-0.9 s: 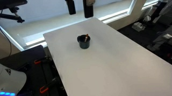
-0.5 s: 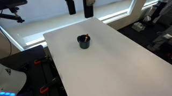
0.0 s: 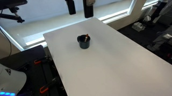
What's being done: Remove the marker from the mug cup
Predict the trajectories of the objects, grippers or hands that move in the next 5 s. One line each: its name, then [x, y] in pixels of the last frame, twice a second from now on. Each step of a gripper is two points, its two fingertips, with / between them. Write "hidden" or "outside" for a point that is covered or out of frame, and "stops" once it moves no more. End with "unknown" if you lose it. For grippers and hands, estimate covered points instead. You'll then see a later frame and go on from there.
gripper: [89, 16]/[73, 14] [89, 20]/[74, 17] [90, 24]/[78, 22] [90, 25]/[79, 23] [90, 30]/[80, 27] [90, 33]/[83, 30] [91, 32]/[83, 30] [91, 36]/[84, 33] [92, 36]/[84, 33] [91, 38]/[84, 35] [92, 38]/[84, 35]

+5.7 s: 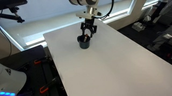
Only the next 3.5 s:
white marker with orange cap: [85, 40] [85, 41] [86, 41] [88, 38] [91, 33] [97, 28] [106, 31] [105, 41]
gripper: [91, 37]/[84, 35] [89, 37]/[86, 36] [88, 37]/[86, 36] [90, 35]/[88, 35] [94, 28]/[92, 27] [100, 22]/[98, 22] [109, 25]/[107, 25] [109, 36]/[108, 36]

